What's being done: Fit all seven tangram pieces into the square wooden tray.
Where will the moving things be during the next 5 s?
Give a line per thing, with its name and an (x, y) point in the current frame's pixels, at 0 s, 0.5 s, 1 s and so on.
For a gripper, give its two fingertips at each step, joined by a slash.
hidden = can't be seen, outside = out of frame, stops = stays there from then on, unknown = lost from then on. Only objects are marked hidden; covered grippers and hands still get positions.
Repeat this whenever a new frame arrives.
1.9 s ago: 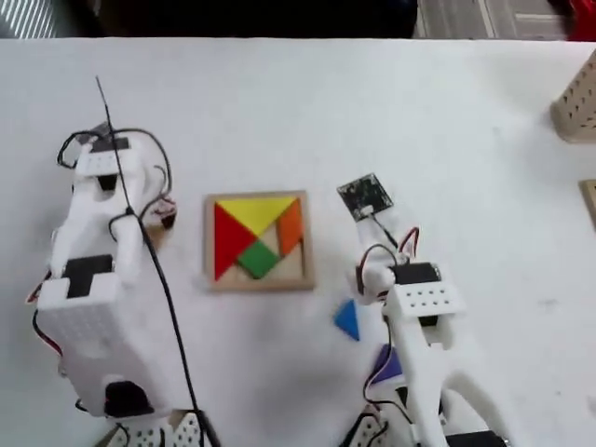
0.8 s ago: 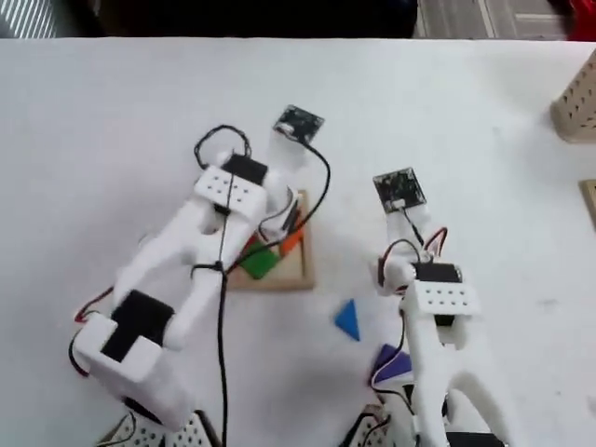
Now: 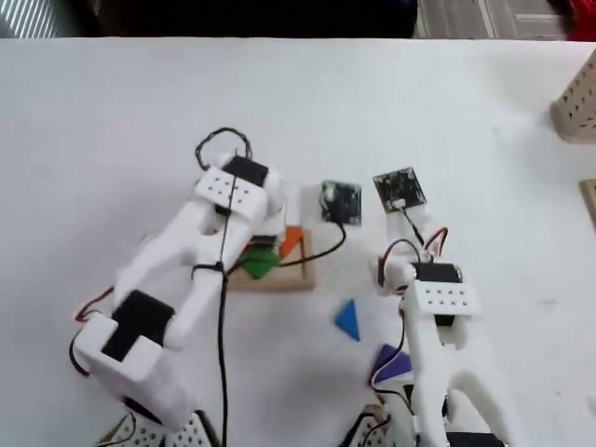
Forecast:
left gripper: (263, 226)/(263, 246) (262, 227)/(256, 254) (262, 230)/(259, 272) (268, 236)/(291, 253) (265, 241)/(287, 249) (260, 244)/(278, 246) (246, 242)/(258, 242) (241, 238)/(252, 238) (255, 237)/(267, 237) (265, 230)/(276, 231) (265, 232)/(277, 233)

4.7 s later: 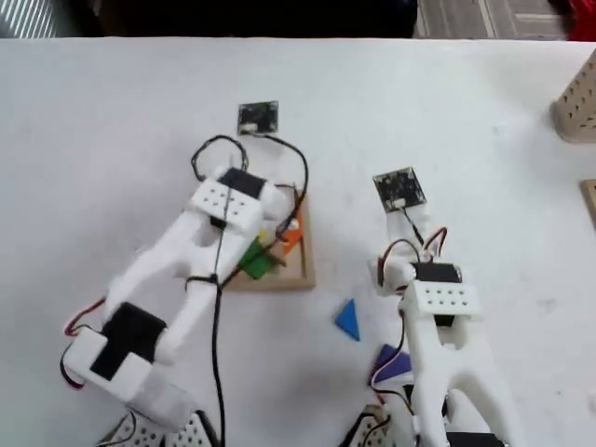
left gripper: (265, 226)/(277, 227) (265, 236)/(277, 237) (265, 245)/(277, 248) (249, 246)/(262, 248) (246, 240)/(258, 240) (258, 236)/(269, 236) (259, 240)/(270, 241) (256, 247)/(268, 247) (253, 251)/(265, 252) (247, 251)/(259, 252) (230, 247)/(248, 248)
right gripper: (396, 274)/(382, 277) (396, 274)/(382, 277) (396, 274)/(382, 277) (396, 274)/(382, 277) (396, 274)/(382, 277) (396, 274)/(382, 277) (396, 274)/(382, 277) (396, 274)/(382, 277) (396, 274)/(382, 277) (396, 274)/(382, 277) (387, 280)/(368, 287)

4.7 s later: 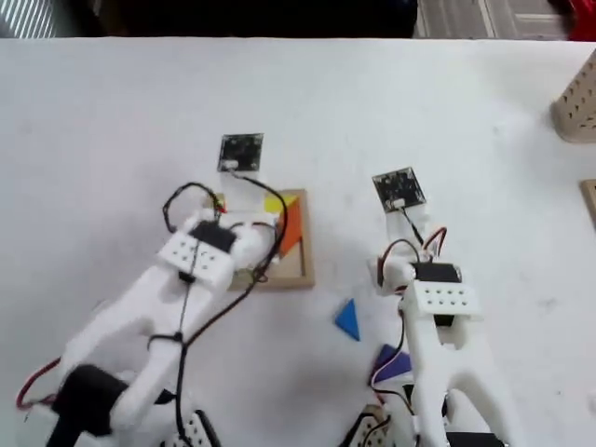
small blue triangle: (349, 320) (349, 320) (349, 320) (349, 320) hidden hidden (338, 286) (343, 264) hidden hidden hidden
left gripper: (244, 250)/(256, 252) (221, 245)/(243, 244) (197, 240)/(229, 236) (179, 236)/(219, 230) stops
right gripper: (396, 274)/(382, 277) (381, 284)/(360, 293) (366, 295)/(337, 309) (353, 305)/(319, 323) (352, 307)/(320, 326) (355, 297)/(328, 314) (360, 284)/(334, 297) (363, 270)/(338, 280) (355, 273)/(335, 288) (349, 269)/(326, 282) (344, 270)/(320, 283)

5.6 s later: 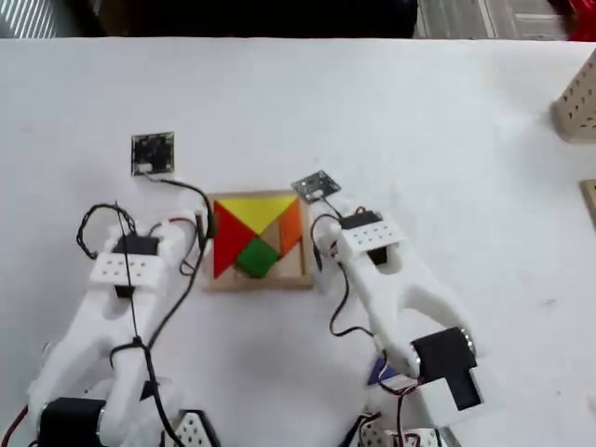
small blue triangle: hidden hidden hidden (345, 291) (345, 292) (346, 293) (350, 294) (358, 299) (363, 310) (356, 313) hidden
left gripper: (174, 235)/(215, 227) (174, 235)/(215, 227) (174, 235)/(215, 227) (174, 235)/(215, 227) (174, 235)/(215, 227) (174, 235)/(215, 227) (174, 235)/(215, 227) (174, 235)/(217, 227) (174, 235)/(217, 227) (193, 244)/(259, 247) (185, 246)/(255, 244)
right gripper: (342, 271)/(319, 283) (341, 267)/(319, 279) (340, 265)/(317, 277) (342, 264)/(317, 277) (342, 266)/(315, 279) (341, 270)/(312, 285) (343, 282)/(314, 297) (356, 276)/(328, 291) (367, 275)/(338, 288) (372, 299)/(346, 315) (364, 301)/(341, 317)

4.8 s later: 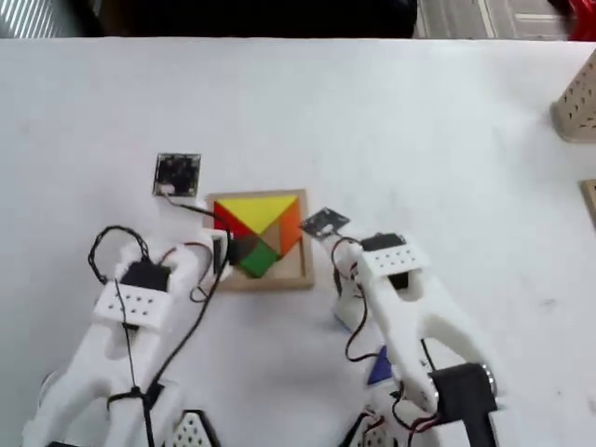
small blue triangle: hidden (363, 299) hidden (342, 271) hidden hidden hidden hidden hidden hidden hidden
left gripper: (185, 247)/(255, 245) (185, 246)/(255, 243) (180, 245)/(251, 241) (229, 255)/(293, 261) (298, 266)/(355, 282) (327, 270)/(373, 287) (328, 269)/(359, 280) (330, 271)/(357, 283) (332, 267)/(351, 278) (333, 265)/(351, 276) (319, 250)/(337, 259)
right gripper: (364, 305)/(340, 322) (365, 294)/(341, 310) (355, 274)/(329, 286) (382, 273)/(356, 282) (431, 284)/(408, 286) (453, 289)/(429, 288) stops

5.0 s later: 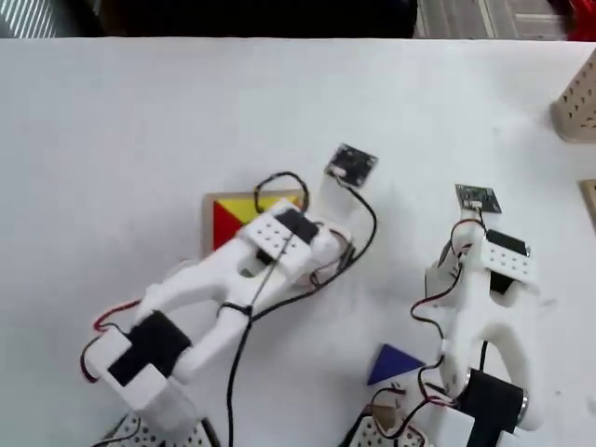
small blue triangle: hidden hidden hidden hidden (228, 264) (228, 264) (228, 264) hidden hidden (239, 271) (239, 272)
left gripper: (319, 250)/(337, 259) (266, 251)/(286, 257) (213, 252)/(235, 255) (215, 259)/(245, 266) (205, 247)/(230, 252) (201, 236)/(221, 238) (225, 240)/(239, 243) (239, 257)/(253, 261) (231, 267)/(244, 272) (216, 280)/(229, 285) (215, 266)/(228, 271)

